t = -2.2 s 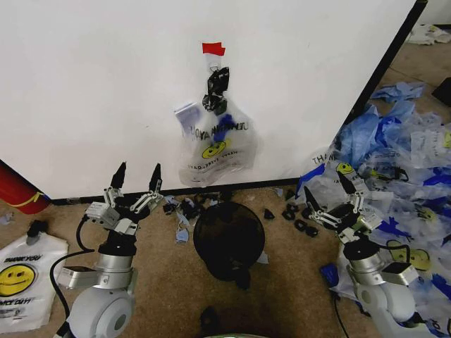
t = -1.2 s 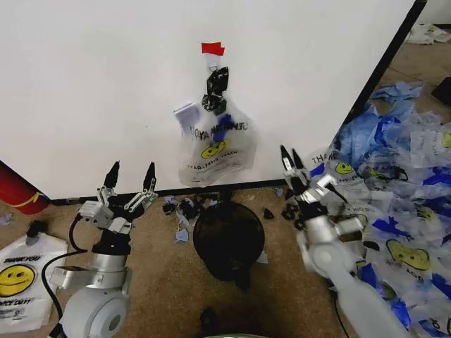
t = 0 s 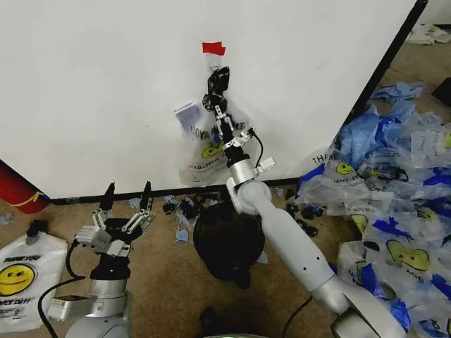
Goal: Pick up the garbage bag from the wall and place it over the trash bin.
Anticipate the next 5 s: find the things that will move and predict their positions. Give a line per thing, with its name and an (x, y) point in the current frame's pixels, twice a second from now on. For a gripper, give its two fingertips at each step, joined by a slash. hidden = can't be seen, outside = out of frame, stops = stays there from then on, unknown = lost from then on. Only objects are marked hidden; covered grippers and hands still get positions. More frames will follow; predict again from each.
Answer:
translucent plastic bag with blue handles: (217, 146) (216, 146) (216, 146) (216, 146) (216, 146) (213, 146) (211, 147) (216, 155) (221, 155) (228, 161) (226, 164)
robot's left gripper: (112, 185)/(145, 184) (114, 190)/(147, 189) (120, 195)/(154, 195) (124, 197)/(157, 197) (125, 197)/(158, 197) (127, 197)/(160, 197) (127, 197)/(160, 198) (128, 197)/(161, 198) (129, 194)/(162, 196) (131, 195)/(164, 197) (131, 198)/(164, 200)
robot's right gripper: (215, 111)/(214, 97) (212, 106)/(209, 92) (213, 102)/(211, 94) (215, 99)/(214, 96) (219, 100)/(219, 100) (232, 123)/(232, 123) (233, 151)/(233, 151) (236, 169)/(236, 169) (239, 183)/(239, 183) (241, 199)/(241, 199) (243, 206)/(243, 206)

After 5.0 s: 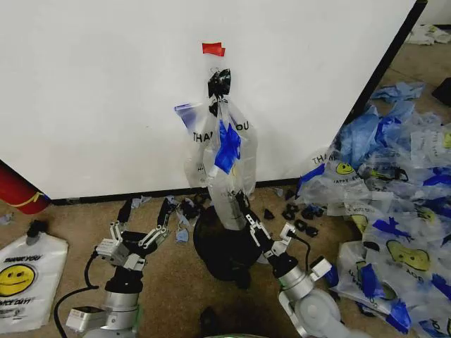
robot's left gripper: (131, 198)/(164, 200) (130, 197)/(163, 199) (129, 197)/(162, 199) (130, 197)/(163, 198) (131, 194)/(164, 197) (142, 181)/(174, 186) (176, 172)/(201, 182) (181, 182)/(202, 189) (187, 182)/(208, 187) (192, 163)/(212, 165) (202, 161)/(221, 162)
robot's right gripper: (243, 206)/(243, 206) (247, 215)/(247, 215) (246, 226)/(246, 226) (246, 241)/(246, 241) (246, 250)/(246, 250) (249, 260)/(249, 260) (250, 258)/(250, 258) (244, 258)/(244, 258) (243, 234)/(243, 234) (243, 210)/(243, 210) (243, 213)/(243, 213)

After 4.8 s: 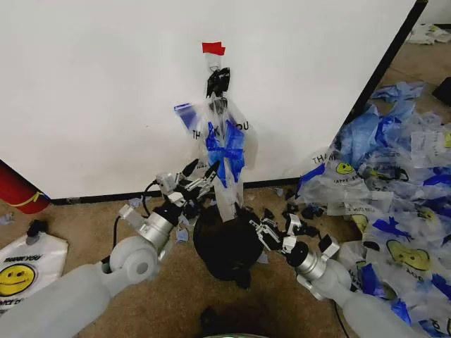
robot's left gripper: (197, 160)/(216, 161) (205, 159)/(224, 160) (210, 159)/(223, 160) (217, 158)/(220, 159) (218, 160)/(218, 160) (219, 158)/(219, 158) (222, 155)/(223, 155) (222, 154)/(222, 154) (221, 154)/(221, 154) (223, 155)/(223, 155) (225, 157)/(225, 157)
robot's right gripper: (243, 211)/(243, 212) (244, 216)/(244, 216) (245, 216)/(245, 216) (245, 217)/(245, 217) (244, 216)/(244, 217) (253, 212)/(252, 217) (284, 168)/(276, 178) (267, 138)/(258, 148) (243, 147)/(236, 156) (234, 145)/(229, 151) (230, 149)/(228, 152)

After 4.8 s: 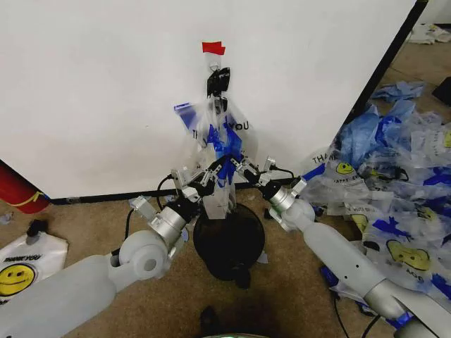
translucent plastic bag with blue handles: (221, 156) (221, 155) (230, 152) (236, 153) (233, 161) (234, 165) (233, 174) (234, 183) (235, 190) (237, 195) (237, 201)
robot's left gripper: (224, 157)/(224, 157) (227, 156)/(227, 156) (223, 156)/(223, 156) (206, 151)/(206, 151) (199, 169)/(199, 169) (204, 179)/(204, 179) (208, 193)/(208, 193) (207, 204)/(207, 204) (203, 180)/(203, 180) (202, 176)/(202, 176) (204, 197)/(204, 197)
robot's right gripper: (230, 147)/(227, 151) (231, 153)/(231, 154) (242, 150)/(242, 150) (274, 145)/(274, 145) (270, 164)/(270, 164) (271, 170)/(271, 170) (265, 181)/(265, 182) (262, 187)/(262, 187) (273, 171)/(273, 171) (277, 167)/(277, 167) (273, 182)/(273, 182)

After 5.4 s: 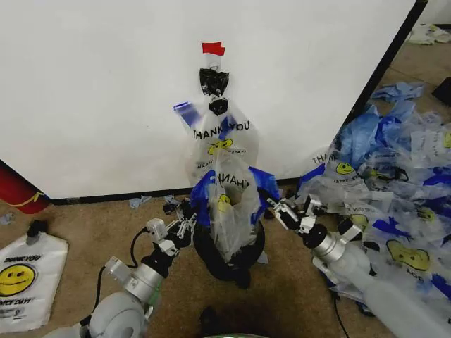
translucent plastic bag with blue handles: (233, 203) (231, 213) (233, 221) (236, 228) (239, 232) (240, 238) (240, 244) (238, 247) (236, 248) (233, 250) (232, 250)
robot's left gripper: (199, 204)/(199, 204) (203, 219)/(204, 219) (200, 226)/(200, 226) (195, 236)/(196, 236) (194, 246)/(194, 246) (196, 250)/(196, 250) (192, 259)/(193, 259) (193, 261)/(193, 261) (189, 257)/(189, 257) (186, 259)/(186, 259) (183, 261)/(183, 261)
robot's right gripper: (261, 190)/(261, 190) (254, 209)/(254, 209) (267, 226)/(267, 226) (275, 234)/(275, 234) (283, 239)/(283, 239) (285, 245)/(285, 245) (282, 249)/(282, 249) (281, 246)/(281, 246) (275, 242)/(275, 242) (272, 243)/(272, 243) (269, 241)/(269, 241)

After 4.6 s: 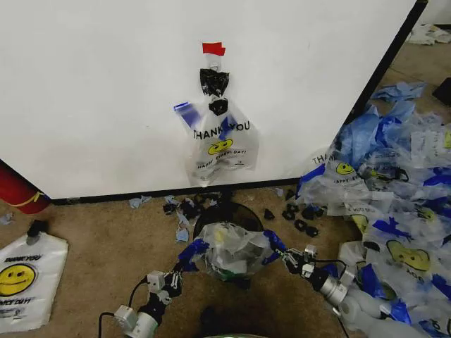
robot's left gripper: (186, 259)/(186, 259) (183, 262)/(183, 262) (182, 262)/(183, 262) (179, 261)/(179, 261) (179, 258)/(179, 258) (177, 257)/(177, 257) (184, 255)/(191, 255) (173, 259)/(193, 260) (161, 262)/(186, 265) (153, 213)/(180, 216) (180, 172)/(203, 179)
robot's right gripper: (271, 241)/(271, 242) (269, 241)/(269, 241) (268, 239)/(268, 239) (269, 237)/(269, 237) (268, 236)/(268, 236) (268, 233)/(268, 233) (276, 233)/(273, 236) (284, 232)/(274, 241) (301, 222)/(289, 238) (315, 179)/(305, 193) (339, 190)/(324, 201)

